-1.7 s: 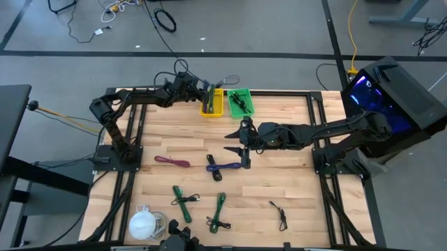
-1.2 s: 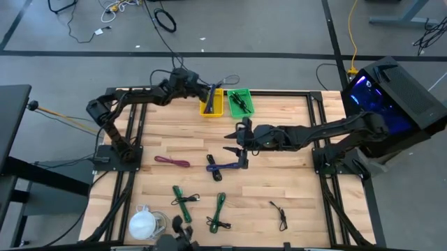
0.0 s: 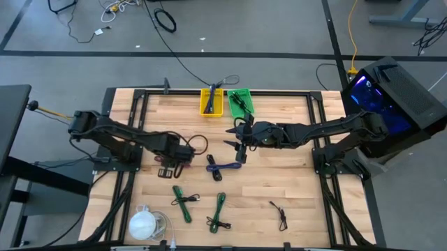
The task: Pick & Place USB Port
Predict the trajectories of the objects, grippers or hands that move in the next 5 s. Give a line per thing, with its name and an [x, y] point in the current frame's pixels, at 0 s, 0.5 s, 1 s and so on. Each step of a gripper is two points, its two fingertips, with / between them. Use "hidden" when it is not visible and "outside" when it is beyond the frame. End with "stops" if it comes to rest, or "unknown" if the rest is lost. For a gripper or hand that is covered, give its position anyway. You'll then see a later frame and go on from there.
maroon coiled cable: [172, 162] [172, 162] [174, 159] hidden [203, 109] [199, 93] [208, 93] [213, 95] [217, 97] stops
robot's left gripper: [173, 157]/[172, 162] [174, 159]/[173, 163] [177, 159]/[176, 160] [186, 146]/[186, 147] [204, 108]/[204, 109] [200, 93]/[201, 93] [211, 91]/[211, 92] [217, 94]/[217, 94] [215, 97]/[216, 98] [215, 93]/[218, 96] [219, 128]/[219, 132]

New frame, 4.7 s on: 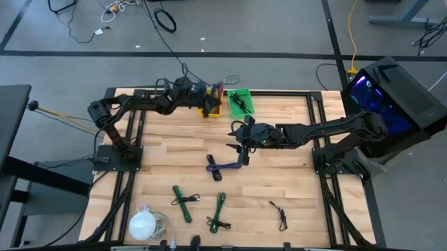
blue coiled cable: [224, 167] [224, 167] [224, 167] [224, 166] [226, 159] [233, 137] [226, 115] [223, 110] [222, 108] [220, 108] [217, 106]
robot's left gripper: [221, 102]/[222, 104] [215, 144]/[215, 147] [200, 155]/[200, 159] [204, 151]/[205, 155] [209, 148]/[209, 153] [214, 132]/[215, 137] [220, 109]/[221, 115] [221, 113]/[221, 119] [220, 105]/[221, 111] [220, 107]/[220, 113] [223, 107]/[223, 110]
robot's right gripper: [227, 144]/[228, 135] [231, 154]/[232, 145] [229, 168]/[230, 160] [226, 170]/[227, 162] [228, 163]/[228, 163] [239, 137]/[239, 137] [228, 121]/[228, 121] [226, 113]/[226, 112] [225, 113]/[225, 113] [223, 114]/[223, 113] [221, 115]/[221, 115]

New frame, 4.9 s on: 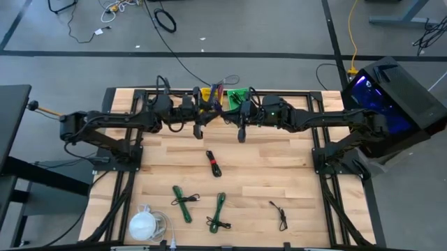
blue coiled cable: [218, 107] [214, 102] [209, 96] [205, 94] [204, 94] [203, 94] [204, 96] stops
robot's left gripper: [222, 107]/[223, 113] [221, 101]/[221, 102] [211, 90]/[212, 90] [207, 90]/[207, 90] [207, 93]/[207, 94] [206, 87]/[212, 91] [205, 89]/[211, 94] [206, 93]/[212, 98] [207, 95]/[212, 99] [210, 98]/[214, 103] [206, 93]/[211, 98]
robot's right gripper: [221, 115]/[221, 115] [222, 115]/[222, 111] [224, 121]/[228, 112] [220, 134]/[222, 124] stops

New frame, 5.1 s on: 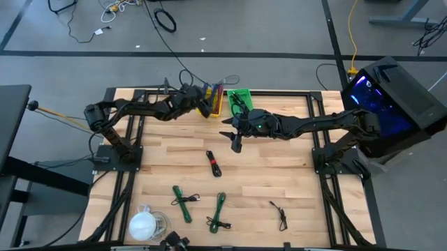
black cable with red strap: [214, 164] [214, 164] [214, 164] [214, 164] [214, 164] [213, 164] [217, 155] [227, 130] [238, 105] [238, 98] [237, 102]
robot's left gripper: [205, 92]/[210, 97] [209, 126]/[210, 132] [194, 149]/[195, 155] [199, 151]/[200, 157] [202, 150]/[204, 156] [205, 149]/[206, 155] [206, 148]/[208, 155] [207, 147]/[208, 154] [212, 145]/[213, 152] [215, 144]/[217, 150] [216, 143]/[218, 150]
robot's right gripper: [220, 132]/[222, 122] [228, 133]/[231, 124] [226, 153]/[229, 145] [219, 162]/[222, 155] [215, 165]/[219, 158] [214, 168]/[217, 162] [216, 165]/[216, 165] [232, 132]/[232, 131] [240, 107]/[240, 107] [242, 100]/[242, 100] [239, 103]/[239, 103]

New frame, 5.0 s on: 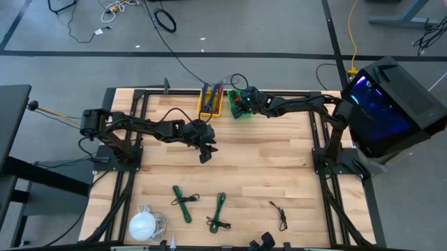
short black USB cable: [281, 215] [281, 215] [281, 215] [281, 215] [281, 215] [281, 215] [280, 211] [278, 187] [275, 162] [260, 116] [246, 99]
robot's right gripper: [239, 103]/[239, 103] [234, 102]/[237, 100] [239, 144]/[240, 139] [255, 190]/[256, 184] [276, 214]/[281, 209] [282, 218]/[287, 214] [280, 219]/[284, 215] [285, 207]/[285, 207] [273, 164]/[274, 163] [256, 119]/[256, 119] [245, 101]/[245, 101]

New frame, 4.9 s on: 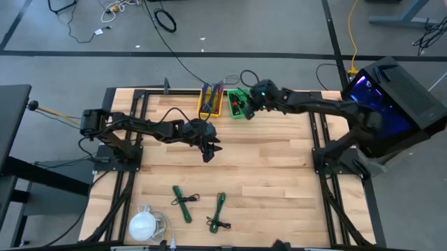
black bow-tied USB cable: [185, 199] [185, 199] [185, 199] [185, 199] [185, 199] [185, 199] [185, 199] [185, 199] [187, 201] [195, 199] [205, 172]
robot's left gripper: [220, 142]/[222, 149] [220, 142]/[222, 149] [220, 141]/[222, 148] [220, 141]/[222, 148] [198, 161]/[198, 168] [186, 187]/[186, 194] [185, 191]/[187, 198] [185, 193]/[187, 200] [184, 199]/[186, 205] [195, 201]/[195, 202] [206, 171]/[206, 172]
robot's right gripper: [247, 101]/[248, 101] [242, 101]/[242, 101] [244, 103]/[244, 103] [240, 102]/[245, 98] [227, 116]/[231, 111] [225, 121]/[228, 115] stops

